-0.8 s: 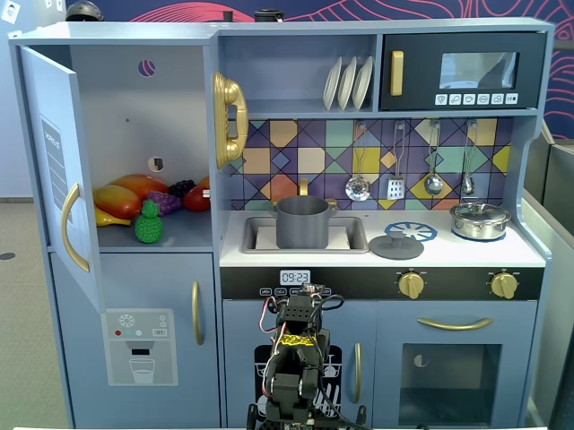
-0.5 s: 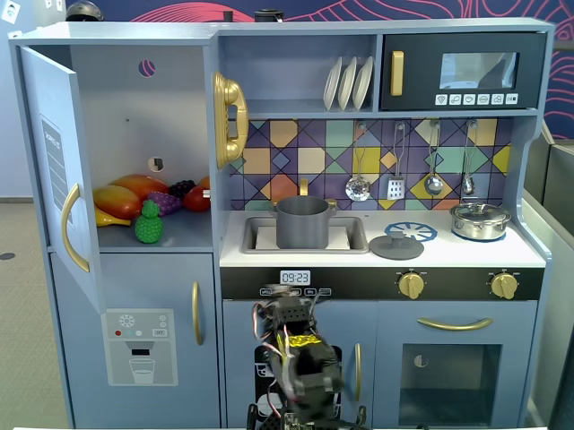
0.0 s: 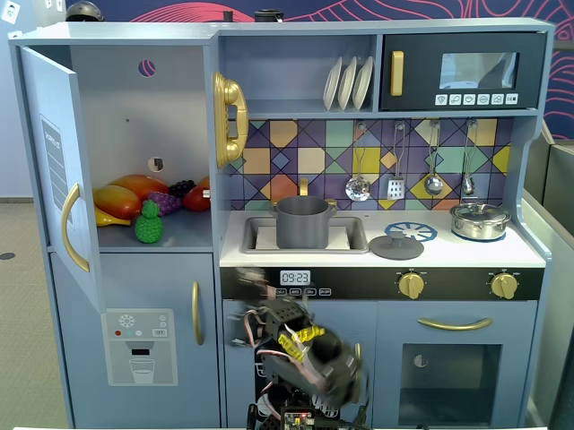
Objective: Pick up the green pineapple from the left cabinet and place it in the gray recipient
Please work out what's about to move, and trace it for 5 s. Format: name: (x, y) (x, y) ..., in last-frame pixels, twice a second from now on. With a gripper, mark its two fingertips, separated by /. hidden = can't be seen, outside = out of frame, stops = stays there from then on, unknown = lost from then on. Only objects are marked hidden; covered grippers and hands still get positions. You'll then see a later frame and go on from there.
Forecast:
green toy pineapple: (149, 222) (149, 222) (149, 222) (148, 221) (142, 215) (174, 196) (249, 170) (284, 168) hidden (305, 227) (306, 225)
black robot gripper: (231, 315)/(248, 305) (197, 287)/(221, 276) (163, 258)/(195, 247) (134, 233)/(172, 222) (128, 225)/(160, 218) (159, 202)/(187, 198) (235, 172)/(262, 170) (277, 176)/(302, 177) (283, 187)/(314, 189) (286, 234)/(314, 235) (296, 298)/(304, 298)

